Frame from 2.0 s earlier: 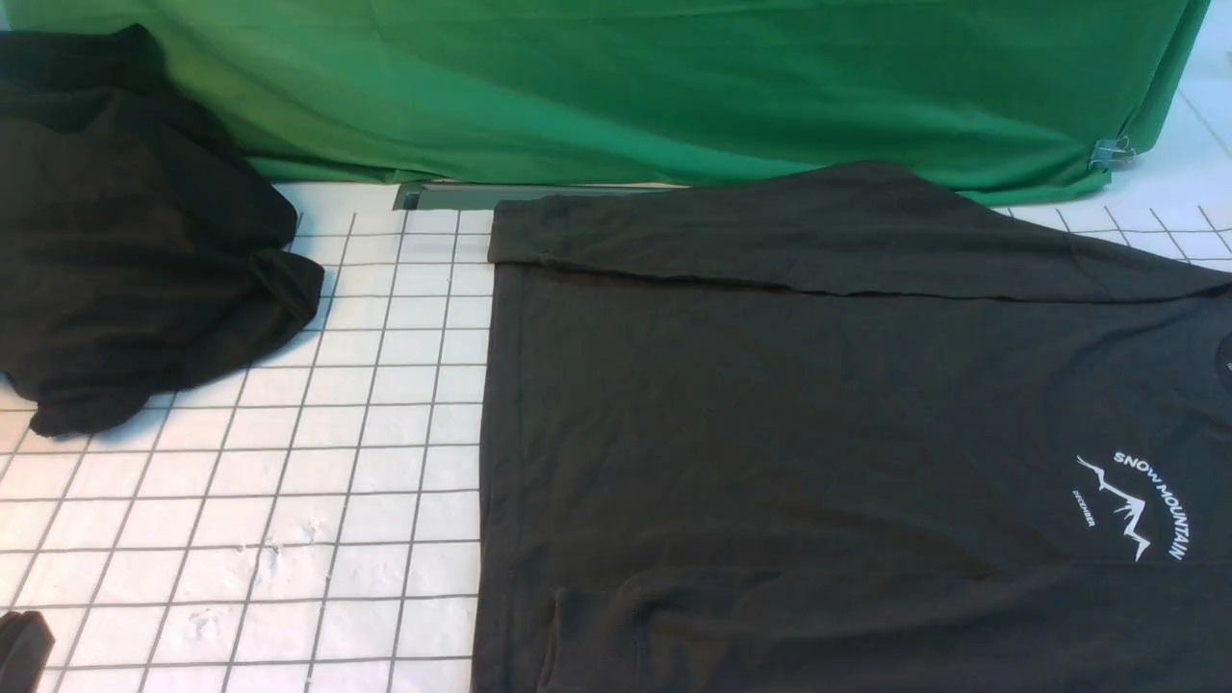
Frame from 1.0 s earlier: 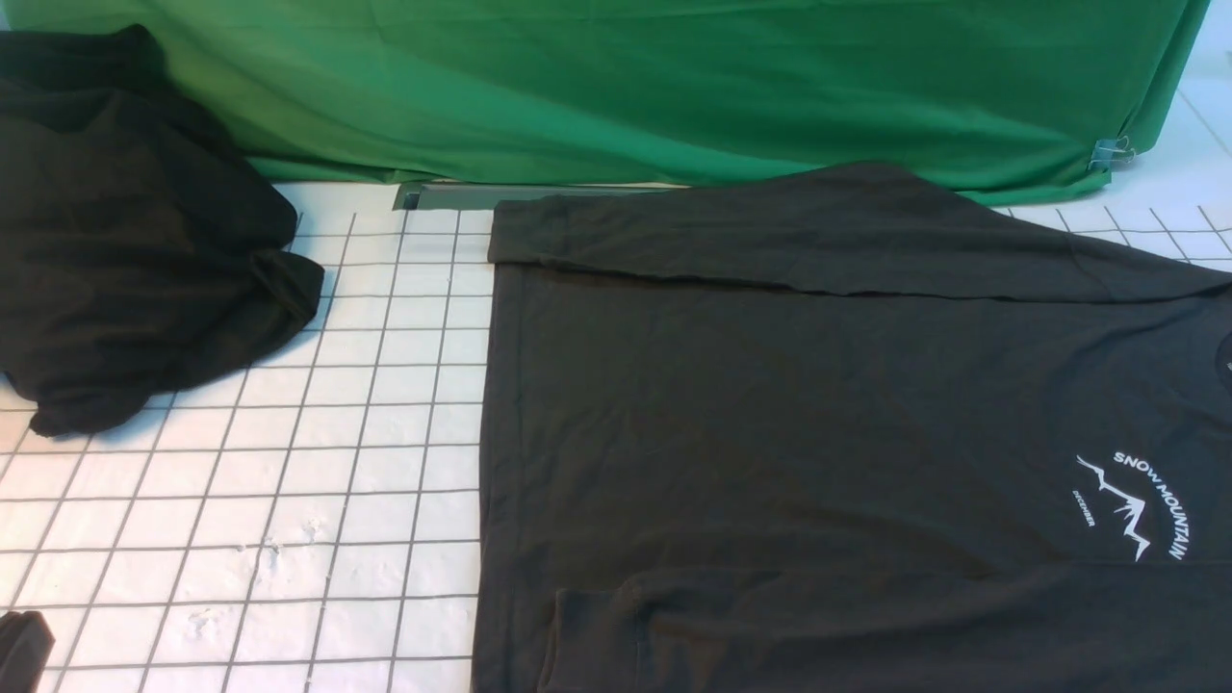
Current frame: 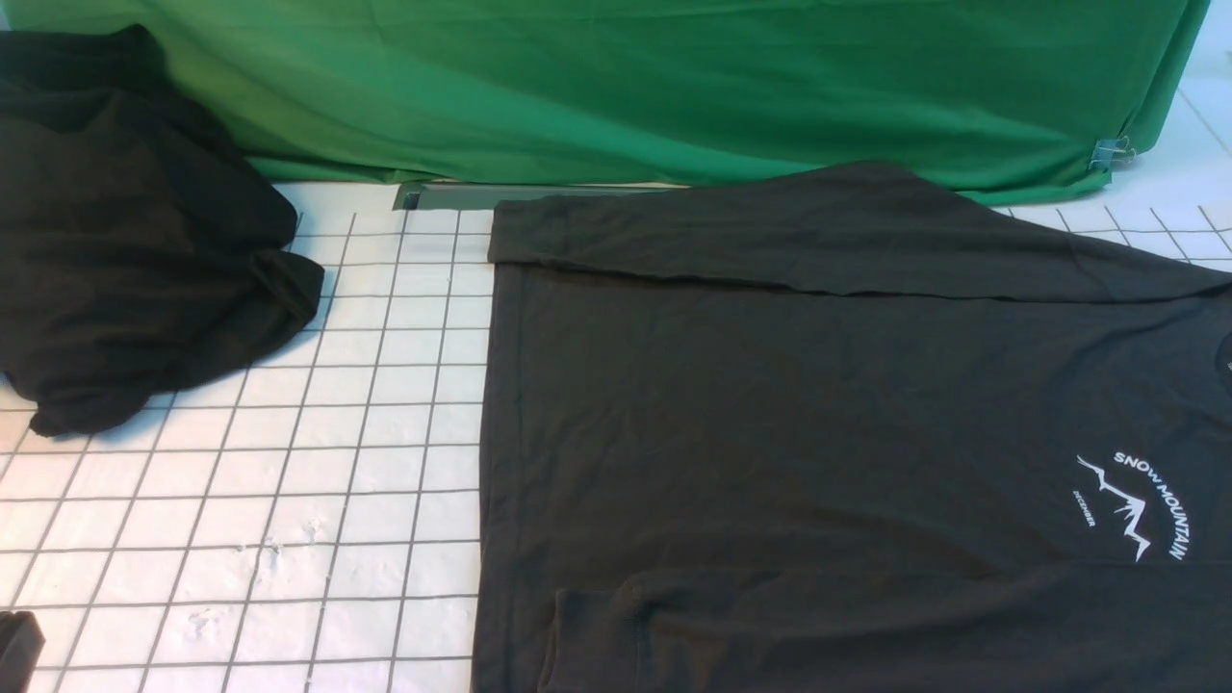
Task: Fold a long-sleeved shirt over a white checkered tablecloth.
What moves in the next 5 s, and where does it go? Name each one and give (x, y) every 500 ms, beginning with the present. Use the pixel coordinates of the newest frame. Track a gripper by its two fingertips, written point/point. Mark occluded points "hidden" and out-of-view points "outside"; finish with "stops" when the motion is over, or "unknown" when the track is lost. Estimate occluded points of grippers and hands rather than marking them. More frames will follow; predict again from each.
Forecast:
dark long-sleeved shirt: (866, 462) (866, 462) (866, 462) (866, 462) (866, 462) (866, 462) (866, 462) (864, 456) (853, 439) stops
robot's left gripper: (12, 634)/(13, 634) (94, 607)/(94, 606) outside (272, 502)/(274, 502) (504, 630)/(529, 629) (565, 605)/(620, 606) (581, 612)/(596, 613) (560, 516)/(564, 516) (537, 316)/(540, 315) (513, 338)/(533, 333) (507, 225)/(554, 197)

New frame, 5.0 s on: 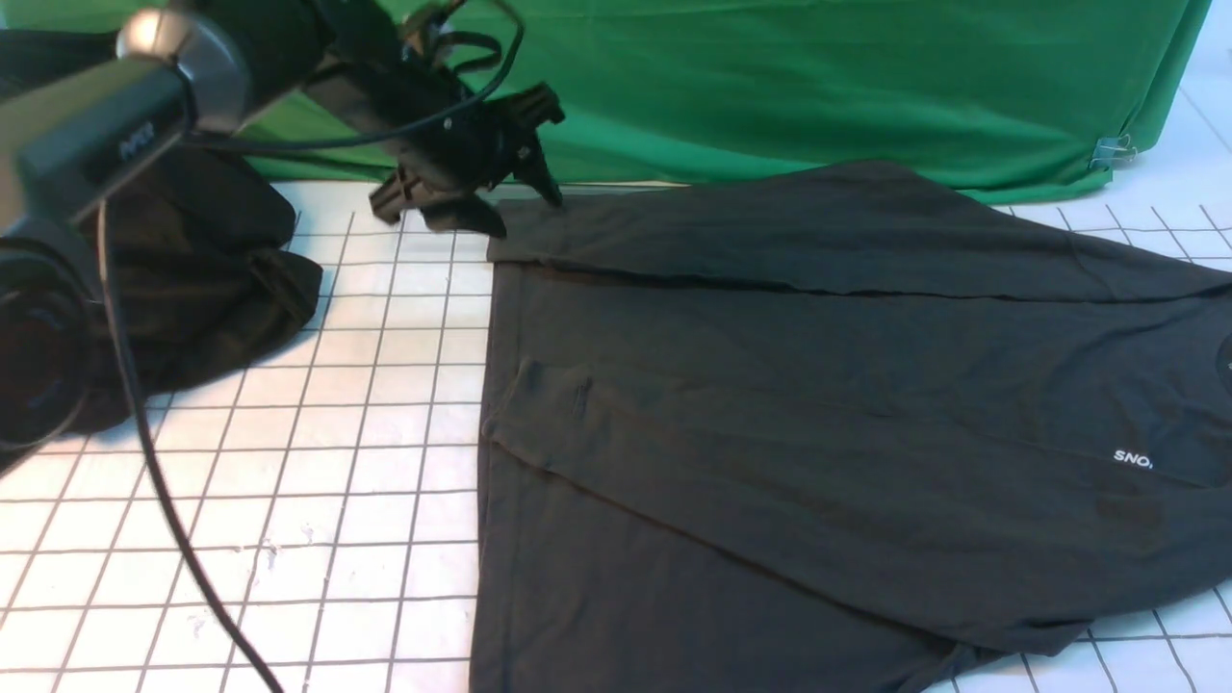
dark long-sleeved shirt: (853, 439) (853, 439) (853, 439) (849, 439) (847, 450) (847, 454) (847, 454) (847, 454) (843, 454) (812, 477) (812, 477)
robot's left gripper: (507, 225)/(554, 197) (541, 268)/(572, 232) (559, 253)/(563, 248) (591, 112)/(592, 110) (587, 429)/(590, 429) (520, 559)/(551, 555) (443, 659)/(534, 666) outside outside outside outside
robot's right gripper: outside outside outside outside outside outside outside outside outside outside outside/(1038, 631)

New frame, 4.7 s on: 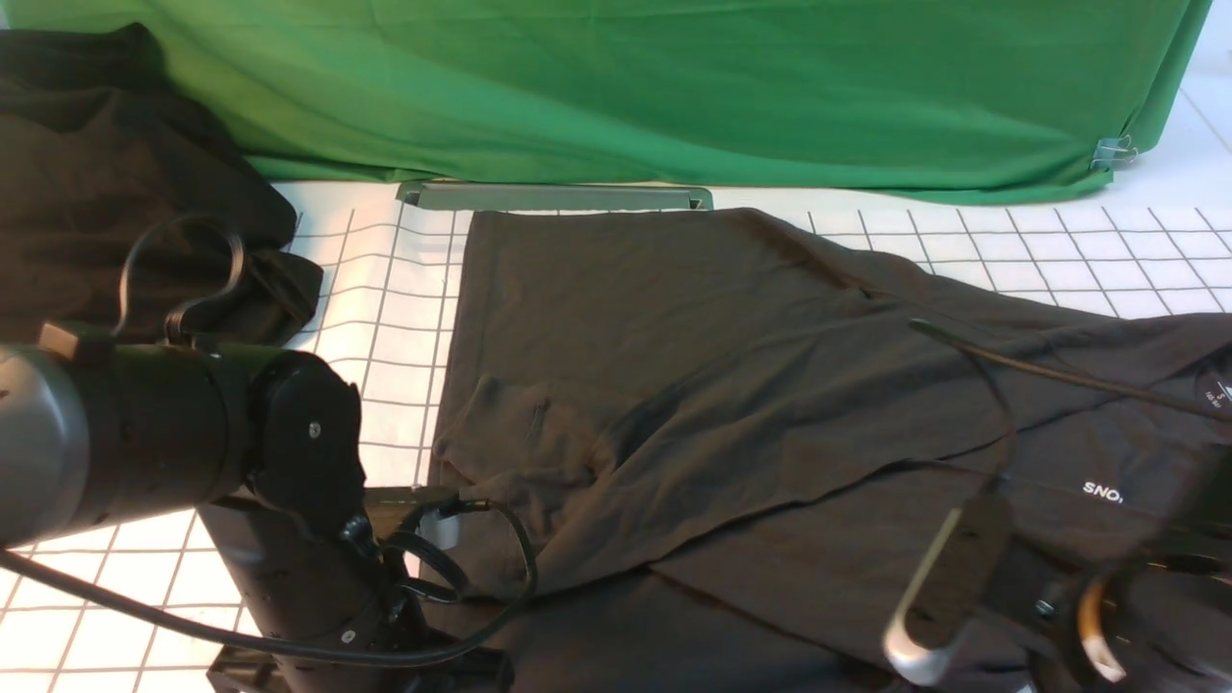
dark long-sleeved shirt: (812, 477) (812, 477) (812, 475) (812, 446) (810, 375) (805, 355) (805, 343) (805, 331) stops
robot's left gripper: outside outside outside (445, 626)/(450, 626) (411, 329)/(414, 327) (436, 232)/(439, 230) (451, 248)/(453, 247) (447, 243)/(459, 235) (389, 188)/(441, 159) (364, 91)/(395, 79) (391, 362)/(412, 358)
robot's right gripper: outside/(1080, 666) outside/(1027, 623) (1006, 684)/(1017, 643) (1050, 590)/(1054, 582) (1004, 395)/(1009, 389) (932, 258)/(937, 253) (882, 244)/(886, 239) (855, 252)/(873, 238) (884, 139)/(937, 117) outside outside

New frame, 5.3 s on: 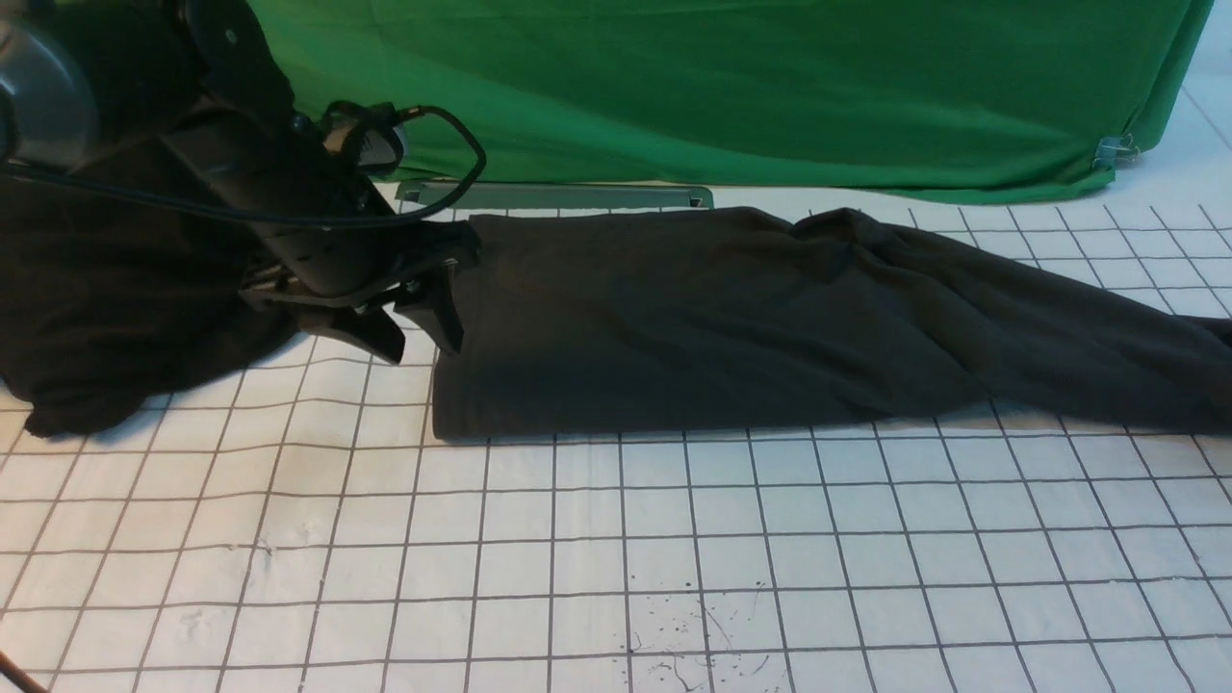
robot's left gripper: (404, 349)/(453, 340) (406, 337)/(457, 328) (405, 337)/(455, 327) (404, 336)/(455, 327) (404, 336)/(455, 327) (405, 336)/(455, 327) (406, 336)/(456, 327) (402, 357)/(454, 348) (390, 395)/(443, 386) (429, 425)/(490, 415) (433, 429)/(502, 421)
robot's right gripper: outside outside outside (1228, 385)/outside (1222, 399)/outside outside outside outside outside outside outside

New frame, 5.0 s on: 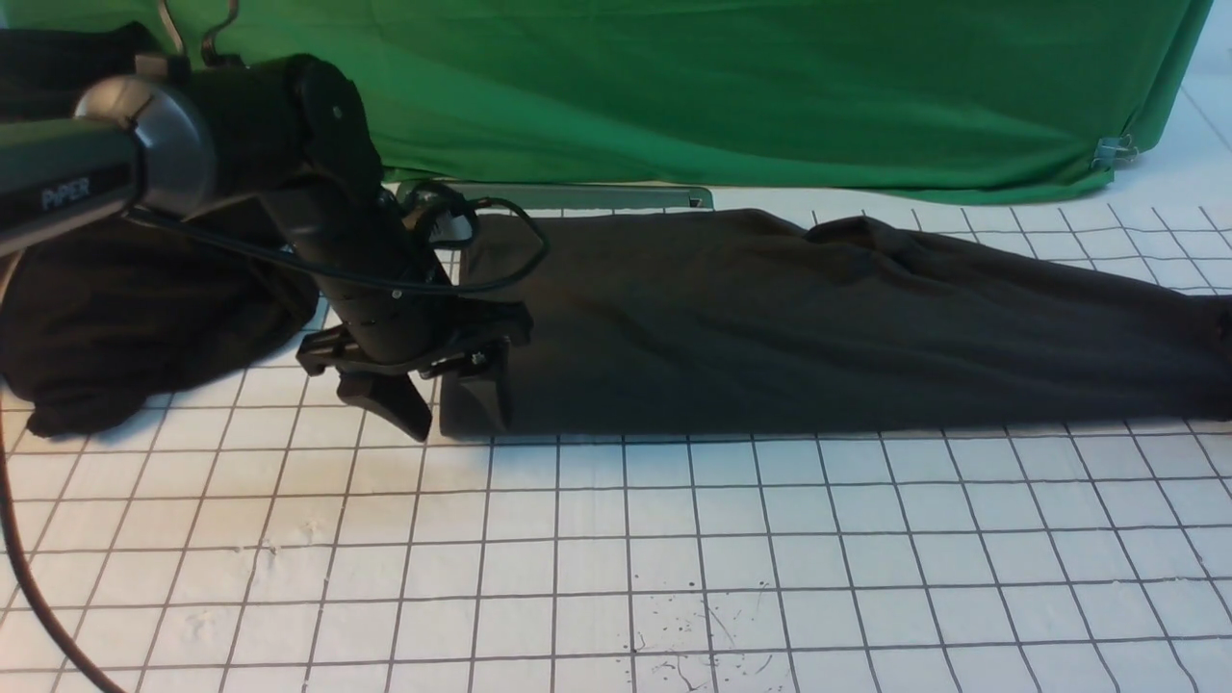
dark long-sleeved shirt: (820, 329) (812, 392) (804, 456) (799, 510) (807, 528) (812, 538) (812, 527) (781, 520) (708, 539) stops
robot's left gripper: (434, 429)/(502, 421) (453, 433)/(499, 428) (445, 466)/(449, 465) (371, 633)/(380, 631) (365, 519)/(436, 511) (448, 469)/(499, 463) (506, 577)/(508, 577) (337, 354)/(353, 354) (262, 320)/(279, 315) (266, 316)/(284, 311) (393, 332)/(412, 327)
robot's right gripper: outside outside outside outside outside outside outside (1016, 234)/(1021, 235) (535, 449)/(545, 447) (449, 456)/(537, 440) (982, 298)/(985, 296)

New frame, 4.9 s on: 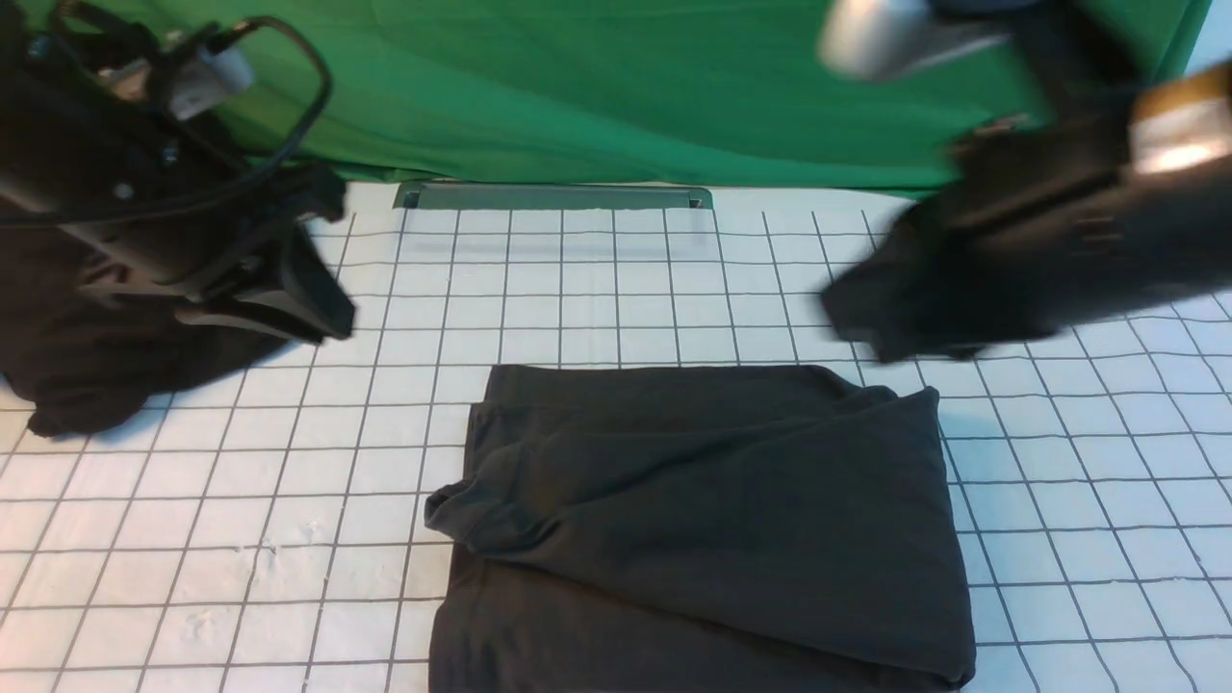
robot's left gripper: (328, 324)/(347, 318) (564, 485)/(582, 485) (473, 533)/(493, 537) (436, 454)/(458, 458) (458, 459)/(480, 462) (472, 444)/(494, 447) (483, 427)/(506, 429) (483, 415)/(507, 419) (414, 371)/(437, 378) (279, 317)/(279, 317) (138, 430)/(138, 430)
robot's right gripper: (833, 298)/(838, 296) outside outside outside outside outside outside outside outside outside outside

